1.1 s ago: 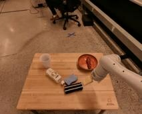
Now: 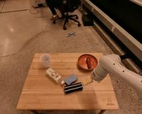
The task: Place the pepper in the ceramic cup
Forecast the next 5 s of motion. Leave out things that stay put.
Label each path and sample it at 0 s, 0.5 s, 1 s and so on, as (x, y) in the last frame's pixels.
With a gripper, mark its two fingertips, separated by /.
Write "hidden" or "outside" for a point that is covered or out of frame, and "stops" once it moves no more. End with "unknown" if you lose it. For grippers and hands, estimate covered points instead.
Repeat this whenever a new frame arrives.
dark red pepper: (89, 63) (89, 63) (89, 63) (89, 63) (89, 63) (89, 63) (89, 63) (89, 63) (88, 63) (84, 61) (78, 60)
robot's right gripper: (95, 81)/(83, 85) (95, 81)/(83, 85) (95, 81)/(83, 84) (97, 73)/(85, 76) (97, 62)/(85, 65) (94, 59)/(83, 62) (93, 59)/(82, 62) (92, 61)/(83, 64) (87, 63)/(85, 63) (82, 61)/(81, 61) (74, 61)/(73, 61)

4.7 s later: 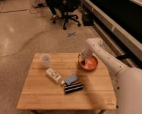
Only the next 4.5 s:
dark red pepper: (81, 60) (75, 60) (69, 60) (68, 57) (66, 54) (58, 52) (49, 51) (47, 52) (45, 55) (45, 60)
robot's right gripper: (79, 60)/(78, 61) (71, 61)/(70, 62) (69, 62)/(68, 62) (68, 60)/(68, 60) (64, 54)/(63, 55) (55, 53)/(54, 54) (48, 52)/(48, 53) (46, 52)/(44, 55) (45, 50)/(40, 57) (45, 50)/(40, 58)

